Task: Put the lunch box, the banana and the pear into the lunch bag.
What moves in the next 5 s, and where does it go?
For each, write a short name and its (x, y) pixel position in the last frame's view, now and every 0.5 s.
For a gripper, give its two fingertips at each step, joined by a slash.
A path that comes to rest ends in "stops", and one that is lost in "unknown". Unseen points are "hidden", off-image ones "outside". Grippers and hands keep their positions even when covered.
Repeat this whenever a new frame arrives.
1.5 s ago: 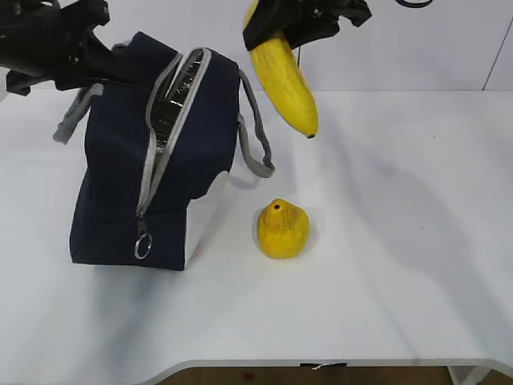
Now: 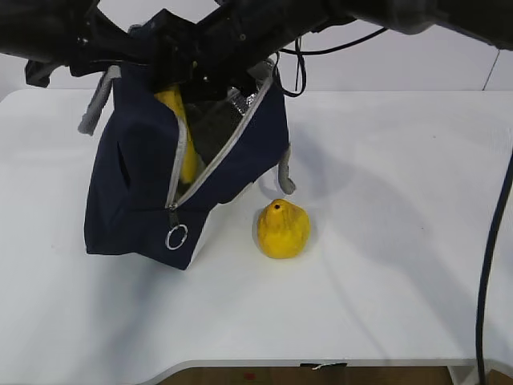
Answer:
navy lunch bag with grey zipper: (181, 152) (176, 152) (172, 152) (167, 152) (155, 156) (150, 159) (150, 159) (149, 157) (146, 160) stops
yellow banana: (178, 124) hidden hidden hidden (151, 148) (149, 151) (149, 151) (151, 152) hidden hidden hidden
robot's left gripper: (151, 59)/(151, 59) (150, 59)/(150, 59) (146, 67)/(146, 67) (141, 71)/(141, 71) (131, 83)/(131, 83) (130, 85)/(130, 85) (130, 85)/(130, 85) (126, 80)/(126, 80) (127, 90)/(127, 90) stops
robot's right gripper: (148, 87)/(169, 98) (135, 105)/(166, 117) (169, 57)/(202, 62) outside/(253, 2) (283, 86)/(321, 79) (297, 175)/(331, 163) (283, 194)/(310, 178) (269, 204)/(295, 186) (266, 213)/(289, 193) (259, 215)/(281, 195) (263, 221)/(284, 200)

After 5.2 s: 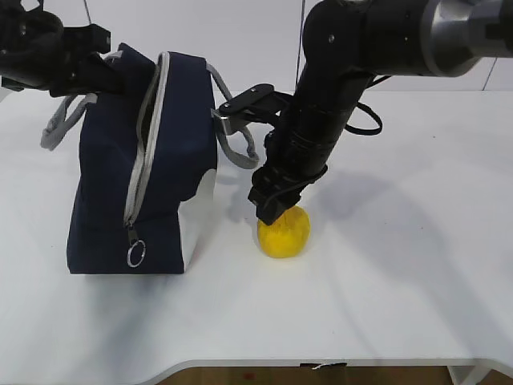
navy lunch bag with grey zipper: (144, 161) (144, 161) (147, 160) (154, 157) (167, 150) (174, 147) (175, 147) (168, 150) (162, 153) (157, 156) (157, 156)
yellow pear: (283, 229) (287, 233) (288, 211) (285, 152) (276, 90) (249, 63) (220, 63) hidden hidden hidden hidden
robot's left gripper: (126, 88)/(126, 88) (126, 88)/(126, 88) (126, 88)/(126, 88) (139, 79)/(139, 79) (151, 58)/(151, 58) (157, 58)/(157, 58) (159, 54)/(159, 54) (153, 59)/(153, 59) (135, 80)/(135, 80) stops
robot's right gripper: (266, 220)/(283, 203) (270, 216)/(283, 202) (277, 202)/(290, 189) (273, 133)/(287, 120) (262, 60)/(278, 47) (242, 31)/(260, 21) (206, 72)/(226, 63) (225, 54)/(264, 40) (226, 49)/(269, 47) (231, 70)/(267, 75) (234, 71)/(265, 88)

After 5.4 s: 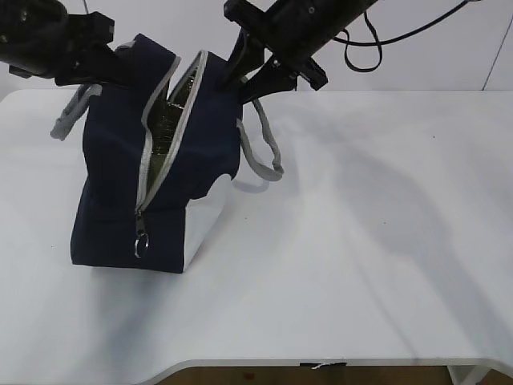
navy lunch bag with grey zipper: (157, 156) (178, 143) (208, 130) (252, 147) (289, 140) (305, 140) (316, 143) (316, 142) (307, 159) (305, 163) (305, 163)
yellow pear: hidden hidden hidden (267, 181) (305, 176) (319, 175) (324, 176) (322, 176) (325, 180) stops
robot's left gripper: (135, 79)/(135, 79) (140, 72)/(140, 72) (169, 63)/(169, 63) (226, 54)/(226, 54) (261, 45)/(261, 45) (272, 54)/(272, 54) (275, 64)/(275, 64) (276, 66)/(277, 65) (270, 72)/(290, 56) (222, 12)/outside (192, 36)/(216, 33)
robot's right gripper: (223, 86)/(240, 98) (233, 99)/(234, 99) (267, 65)/(267, 65) (312, 90)/(312, 90) (345, 79)/(346, 79) (360, 71)/(360, 71) (380, 69)/(381, 69) (373, 69)/(377, 69) (356, 67)/(387, 64) outside outside

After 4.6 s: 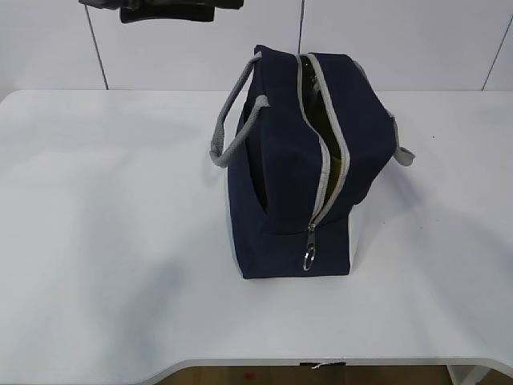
robot's left gripper: (217, 7)/outside (182, 53)/(206, 52) (154, 91)/(176, 97) (142, 119)/(165, 127) (121, 170)/(144, 180) (123, 163)/(144, 172) stops
robot's right gripper: outside (463, 39)/(499, 36) (444, 230)/(470, 211) (374, 284)/(393, 258) (365, 263)/(386, 239) (331, 280)/(347, 253) (315, 284)/(330, 252) (306, 279)/(320, 246) (297, 277)/(310, 244) (296, 293)/(308, 260) (290, 278)/(303, 246)

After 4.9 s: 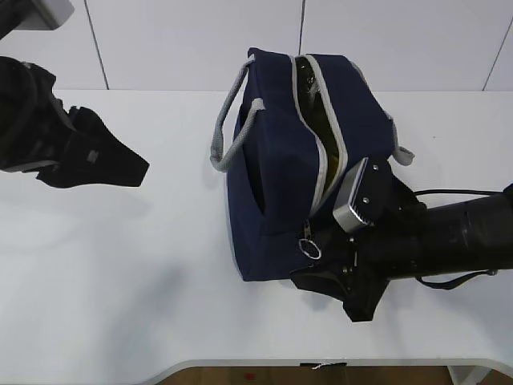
navy lunch bag with grey zipper: (304, 164) (304, 164) (304, 164) (304, 164) (303, 163) (302, 162) (301, 160) (288, 158) (270, 161) stops
robot's left gripper: (124, 164)/(145, 173) (124, 164)/(145, 173) (125, 164)/(146, 173) (125, 164)/(146, 173) (126, 160)/(147, 168) (126, 160)/(148, 168) (127, 160)/(148, 167) (130, 159)/(151, 165) (133, 158)/(155, 165) (150, 133)/(172, 142) (185, 141)/(207, 149)
robot's right gripper: (290, 278)/(303, 245) (295, 270)/(301, 254) (301, 262)/(301, 262) (303, 262)/(303, 261) (313, 243)/(313, 242) (319, 218)/(319, 217) (320, 183)/(320, 183) (285, 114)/(285, 113) (251, 102)/(251, 102) (248, 98)/(249, 98) (249, 91)/(249, 91)

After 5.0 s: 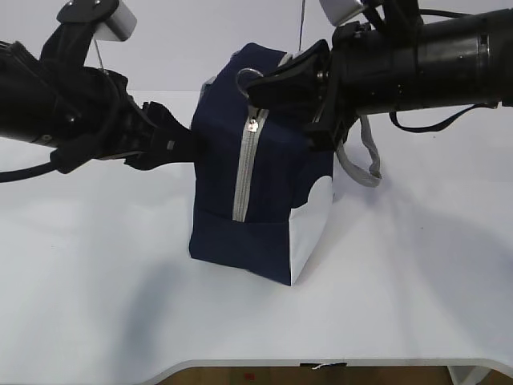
navy lunch bag with grey zipper: (267, 163) (266, 163) (267, 163) (265, 162) (262, 161) (259, 161) (259, 162) (257, 160) (256, 159) (258, 162) (261, 164)
robot's left gripper: (185, 141)/(207, 149) (205, 146)/(217, 149) (213, 151)/(214, 151) (216, 155)/(216, 155) (215, 155)/(216, 155) (215, 155)/(215, 155) (216, 157)/(216, 157) (217, 160)/(217, 160) (217, 166)/(218, 167) (217, 174)/(217, 174) (218, 180)/(218, 180)
robot's right gripper: (249, 91)/(249, 91) (249, 89)/(249, 89) (255, 63)/(255, 63) (251, 42)/(251, 42) (242, 32)/(243, 31) (250, 39)/(251, 39) (261, 31)/(261, 31) (259, 13)/(260, 13) (260, 6)/(261, 6) (278, 24)/(278, 24) (283, 35)/(283, 36)

